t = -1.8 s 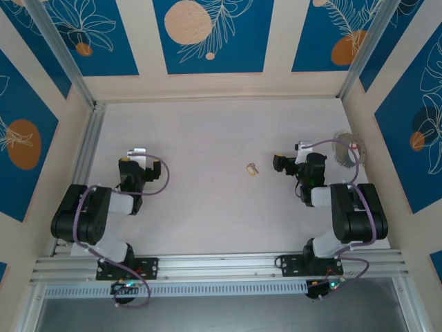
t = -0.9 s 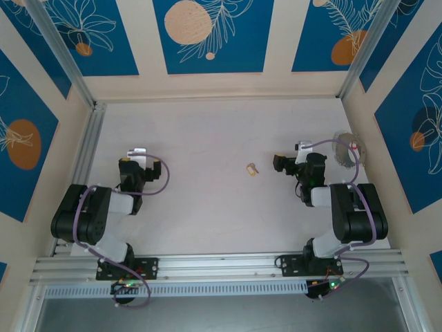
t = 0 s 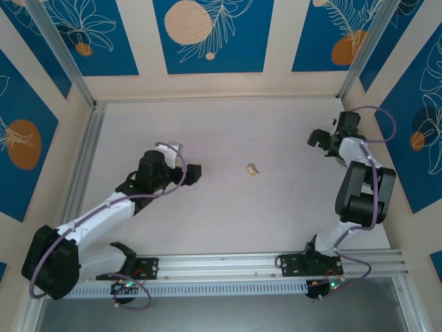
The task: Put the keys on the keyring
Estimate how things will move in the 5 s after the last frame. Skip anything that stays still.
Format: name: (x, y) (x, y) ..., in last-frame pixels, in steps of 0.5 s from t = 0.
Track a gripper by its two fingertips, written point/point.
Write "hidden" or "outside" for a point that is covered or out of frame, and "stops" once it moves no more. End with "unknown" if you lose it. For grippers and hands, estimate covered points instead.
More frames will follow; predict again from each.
large metal keyring with tagged keys: (349, 149) (349, 149) (349, 149) (339, 149) (326, 149) (310, 150) (293, 153) (269, 154) (229, 140) (203, 183) (206, 187)
robot's left gripper: (178, 160)/(199, 165) (191, 162)/(209, 169) (196, 159)/(212, 168) (195, 157)/(212, 166) (194, 157)/(211, 165) (192, 156)/(209, 165) (187, 162)/(205, 169) (179, 170)/(197, 176) (175, 172)/(194, 175) (159, 169)/(181, 170) (174, 173)/(190, 173)
robot's right gripper: (313, 141)/(335, 149) (327, 140)/(348, 150) (330, 143)/(350, 153) (328, 148)/(343, 154) (316, 150)/(323, 152) (301, 155)/(305, 156) (290, 160)/(290, 160) (262, 158)/(262, 158) (228, 148)/(228, 148) (212, 189)/(212, 189) (219, 205)/(222, 202)

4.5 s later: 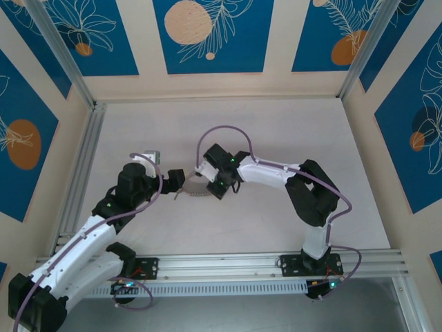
large metal keyring with tagged keys: (203, 183) (206, 187) (209, 192) (212, 196) (212, 196) (214, 204) (214, 205) (213, 205) (213, 205) (215, 204) (218, 203)
robot's left gripper: (159, 169)/(181, 170) (174, 173)/(190, 173) (186, 170)/(197, 172) (185, 178)/(196, 178) (184, 175)/(194, 176) (182, 173)/(192, 174) (182, 169)/(190, 171) (196, 174)/(199, 180) (206, 182)/(207, 188) (207, 182)/(208, 188) (212, 184)/(212, 190)
robot's right gripper: (213, 190)/(213, 190) (219, 205)/(222, 202) (238, 203)/(244, 202) (230, 195)/(236, 193) (232, 196)/(237, 194) (236, 194)/(236, 194) (227, 184)/(227, 184) (217, 177)/(217, 177) (211, 182)/(211, 182) stops

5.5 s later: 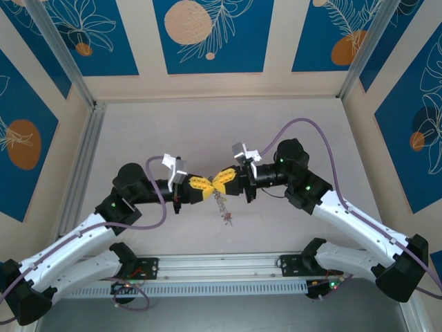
large metal keyring with tagged keys: (220, 202) (218, 207) (217, 211) (218, 209) (218, 208) (216, 209) (217, 214) (216, 210) (209, 216) (214, 216) (209, 215)
robot's left gripper: (213, 187)/(213, 187) (214, 189)/(214, 189) (214, 188)/(214, 189) (214, 189)/(214, 189) (210, 183)/(211, 193) (211, 185)/(212, 194) (215, 189)/(215, 194) (214, 193)/(214, 193) (211, 197)/(211, 197) (210, 202)/(210, 202) (208, 201)/(207, 202)
robot's right gripper: (213, 184)/(213, 184) (214, 187)/(214, 187) (218, 193)/(217, 189) (219, 189)/(219, 189) (221, 194)/(221, 194) (218, 194)/(218, 194) (216, 194)/(216, 194) (217, 196)/(216, 186) (228, 200)/(227, 187) (225, 201)/(224, 190) (231, 213)/(229, 200)

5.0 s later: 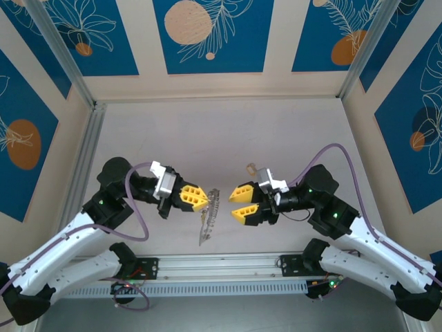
large metal keyring with tagged keys: (209, 215) (211, 213) (213, 210) (215, 208) (219, 215) (222, 217) (221, 213) (217, 207) (218, 211) (217, 214) (209, 217)
robot's left gripper: (208, 201)/(208, 201) (213, 196)/(213, 196) (216, 194)/(216, 194) (216, 193)/(216, 194) (212, 190)/(212, 200) (212, 188)/(212, 199) (215, 188)/(215, 198) (217, 192)/(217, 193) (216, 195)/(216, 195) (215, 199)/(215, 199) (209, 197)/(209, 198)
robot's right gripper: (231, 213)/(229, 200) (220, 203)/(219, 194) (217, 196)/(218, 188) (218, 194)/(218, 194) (223, 190)/(223, 190) (222, 195)/(222, 195) (223, 194)/(223, 194) (219, 192)/(219, 192) (224, 202)/(224, 191) (235, 201)/(236, 189) (237, 202)/(237, 190)

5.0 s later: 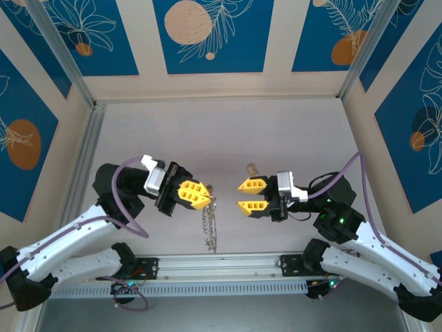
large metal keyring with tagged keys: (209, 217) (219, 203) (227, 193) (228, 197) (233, 200) (226, 205) (225, 209) (227, 211) (227, 207) (226, 204) (228, 203)
robot's left gripper: (209, 198)/(209, 198) (224, 161)/(224, 162) (227, 172)/(227, 173) (227, 178)/(227, 178) (232, 176)/(232, 176) (231, 186)/(231, 186) (228, 194)/(228, 194) (225, 195)/(225, 195) (226, 194)/(226, 194) (226, 192)/(226, 193) (226, 185)/(223, 195)
robot's right gripper: (237, 202)/(237, 190) (238, 182)/(239, 173) (244, 171)/(246, 162) (246, 174)/(247, 165) (246, 181)/(247, 172) (241, 187)/(241, 178) (228, 192)/(228, 187) (226, 193)/(226, 184) (227, 193)/(227, 184) (228, 189)/(228, 189) (234, 183)/(234, 183)

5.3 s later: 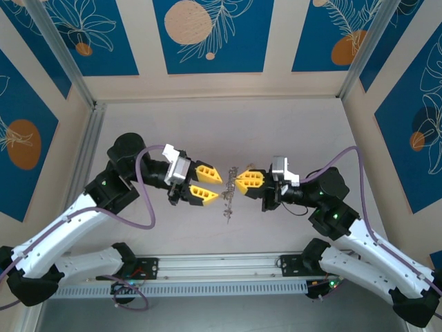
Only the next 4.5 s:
large metal keyring with tagged keys: (230, 193) (237, 198) (237, 199) (237, 200) (242, 195) (241, 198) (238, 201) (233, 209) (228, 217) (226, 219)
robot's left gripper: (222, 183)/(218, 196) (228, 178)/(226, 189) (236, 175)/(234, 185) (239, 178)/(238, 184) (240, 181)/(240, 181) (239, 182)/(239, 183) (237, 185)/(237, 185) (232, 193)/(232, 194) (226, 205)/(225, 206) (224, 202)/(224, 202)
robot's right gripper: (236, 179)/(236, 179) (240, 179)/(240, 179) (243, 179)/(243, 179) (243, 179)/(243, 179) (244, 178)/(244, 178) (246, 182)/(247, 177) (250, 189)/(251, 179) (249, 193)/(250, 183) (245, 193)/(246, 184) (240, 190)/(241, 181)

